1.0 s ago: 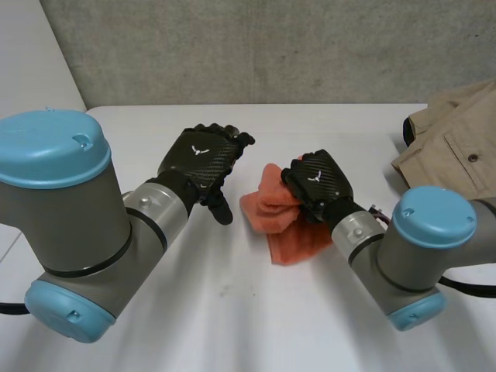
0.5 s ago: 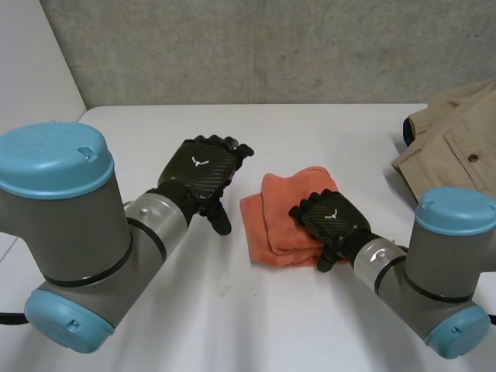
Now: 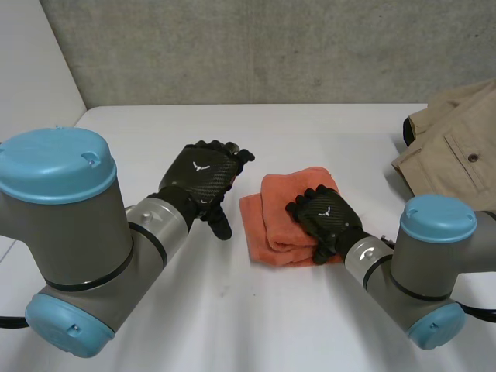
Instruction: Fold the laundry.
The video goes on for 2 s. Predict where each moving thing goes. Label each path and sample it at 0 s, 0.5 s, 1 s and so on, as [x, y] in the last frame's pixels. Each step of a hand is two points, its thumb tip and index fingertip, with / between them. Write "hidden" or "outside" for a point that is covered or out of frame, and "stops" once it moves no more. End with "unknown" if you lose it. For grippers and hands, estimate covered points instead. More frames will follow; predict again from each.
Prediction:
orange towel: [292, 219] [325, 180] [392, 120] [446, 109] [471, 107]
folded khaki shorts: [459, 147] [459, 147] [460, 149] [462, 153] [466, 159]
right robot hand: [317, 261]/[288, 209] [342, 201]/[324, 167] [385, 129]/[370, 95] outside outside

